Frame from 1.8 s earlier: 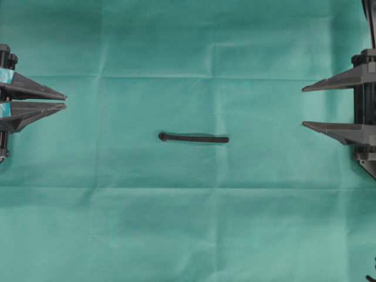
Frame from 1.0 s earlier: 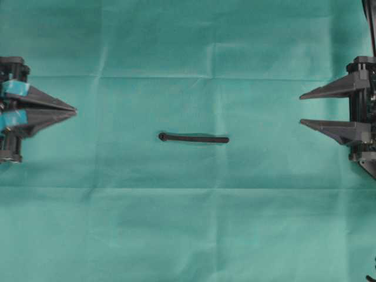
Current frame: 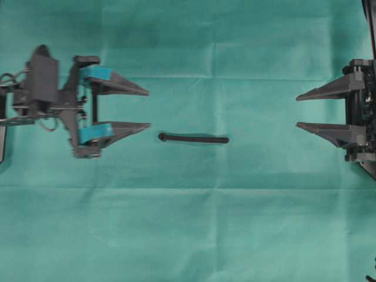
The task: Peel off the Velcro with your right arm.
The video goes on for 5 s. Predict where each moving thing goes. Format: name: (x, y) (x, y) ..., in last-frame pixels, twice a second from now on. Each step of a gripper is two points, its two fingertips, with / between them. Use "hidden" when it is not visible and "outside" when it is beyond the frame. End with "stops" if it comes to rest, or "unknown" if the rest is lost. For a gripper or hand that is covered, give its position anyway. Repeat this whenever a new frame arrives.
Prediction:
black Velcro strap: (193, 139) (193, 139) (193, 139) (193, 139) (193, 139) (194, 138) (195, 137) (196, 135) (200, 134) (200, 131) (193, 125)
robot's left gripper: (154, 92)/(154, 129) (191, 94)/(192, 130) (195, 101)/(196, 136) (191, 115)/(191, 147) (192, 122)/(192, 152) (194, 127)/(194, 155) (193, 127)/(193, 155) (193, 139)/(193, 142) (198, 137)/(198, 141) (195, 138)/(195, 143) (184, 130)/(185, 134)
robot's right gripper: (304, 122)/(303, 104) (304, 123)/(303, 105) (305, 123)/(304, 106) (305, 123)/(304, 105) (305, 123)/(304, 105) (305, 123)/(304, 106) (306, 124)/(305, 107) (306, 125)/(305, 107) (306, 125)/(305, 108) (297, 114)/(297, 97) (273, 115)/(274, 97)

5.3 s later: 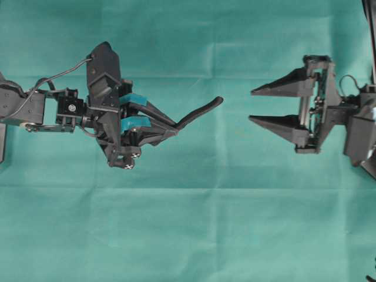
black Velcro strap: (186, 120) (182, 115) (182, 115) (182, 113) (182, 112) (181, 111) (181, 110) (181, 110) (180, 109) stops
robot's left gripper: (180, 127)/(181, 130) (178, 121)/(179, 124) (178, 121)/(179, 124) (178, 117)/(179, 120) (178, 117)/(179, 120) (178, 117)/(178, 120) (177, 116)/(178, 119) (177, 115)/(178, 118) (177, 115)/(178, 118) stops
robot's right gripper: (256, 115)/(257, 98) (243, 110)/(244, 94) (233, 107)/(234, 91) (226, 104)/(227, 88) (225, 99)/(227, 82) (220, 101)/(221, 85) (219, 101)/(221, 85) (220, 96)/(220, 89) (219, 95)/(220, 90) (223, 98)/(223, 93) (223, 99)/(223, 95)

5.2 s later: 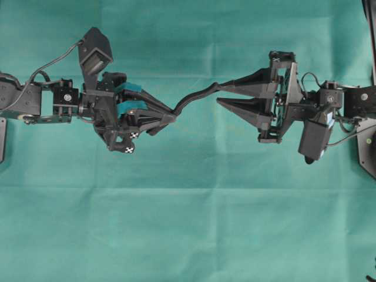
black Velcro strap: (181, 106) (181, 105) (181, 105) (181, 104) (182, 103) (184, 103) (184, 107) (182, 110) (181, 112) (180, 114) (179, 115)
robot's right gripper: (223, 100)/(223, 96) (223, 101)/(223, 97) (222, 99)/(223, 98) (222, 99)/(223, 98) (212, 105)/(212, 104) (198, 115)/(198, 115) (186, 128)/(186, 127) (177, 135)/(177, 134) (177, 148)/(177, 148) (178, 155)/(177, 154) (175, 160)/(175, 160)

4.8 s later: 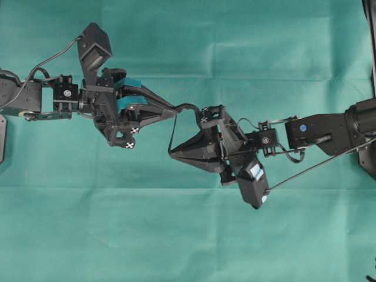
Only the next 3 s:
black Velcro strap: (179, 115) (178, 114) (178, 113) (179, 111) (174, 106) (166, 102) (162, 105)
robot's left gripper: (177, 105)/(178, 108) (178, 104)/(179, 107) (177, 104)/(178, 107) (177, 103)/(177, 106) (166, 101)/(167, 104) (149, 101)/(150, 104) (148, 105)/(149, 108)
robot's right gripper: (177, 158)/(176, 158) (175, 168)/(175, 168) (176, 170)/(175, 170) (181, 170)/(178, 162) (192, 168)/(188, 159) (206, 162)/(203, 152) (208, 145)/(207, 134)

